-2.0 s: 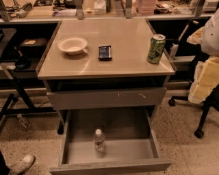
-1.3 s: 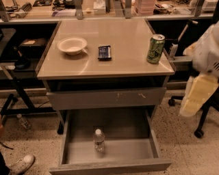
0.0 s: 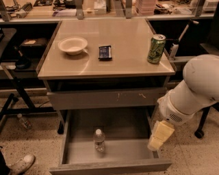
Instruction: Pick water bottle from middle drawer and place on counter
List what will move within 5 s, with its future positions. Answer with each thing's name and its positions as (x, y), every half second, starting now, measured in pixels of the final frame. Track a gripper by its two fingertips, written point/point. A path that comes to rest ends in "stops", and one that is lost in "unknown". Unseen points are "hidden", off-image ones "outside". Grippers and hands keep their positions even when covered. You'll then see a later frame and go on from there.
robot gripper with yellow fingers: (151, 148)/(158, 101) (138, 143)/(147, 102) (133, 142)/(144, 103) (128, 146)/(138, 109) (123, 148)/(133, 113) (118, 150)/(127, 117) (111, 153)/(120, 122) (104, 152)/(113, 121) (103, 153)/(112, 122) (99, 153)/(108, 122) (95, 152)/(104, 121)

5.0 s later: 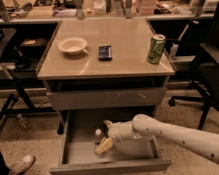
clear plastic water bottle: (99, 141) (99, 141) (99, 141) (99, 142) (99, 143) (98, 139) (99, 131) (102, 122) (102, 119) (105, 107) (108, 96)
robot gripper with yellow fingers: (95, 152)/(104, 121) (93, 153)/(100, 122) (91, 152)/(98, 125) (91, 146)/(94, 130) (91, 143)/(93, 132) (89, 137)/(92, 127) (89, 128)/(93, 118) (91, 118)/(96, 108) (90, 116)/(96, 106) (92, 102)/(98, 92) (95, 90)/(101, 80)

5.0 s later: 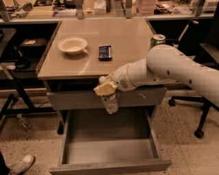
clear plastic water bottle: (108, 96) (110, 88) (115, 75) (122, 55) (125, 43) (126, 38) (129, 34) (131, 37) (134, 40) (135, 43) (135, 43)
robot gripper with yellow fingers: (95, 90)/(101, 80) (97, 82)/(104, 72) (102, 68)/(109, 57) (108, 46)/(116, 35) (111, 34)/(119, 23) (113, 28)/(121, 19) (117, 24)/(125, 15) (121, 27)/(128, 18) (123, 31)/(131, 23) (125, 33)/(132, 26) (125, 33)/(132, 26)

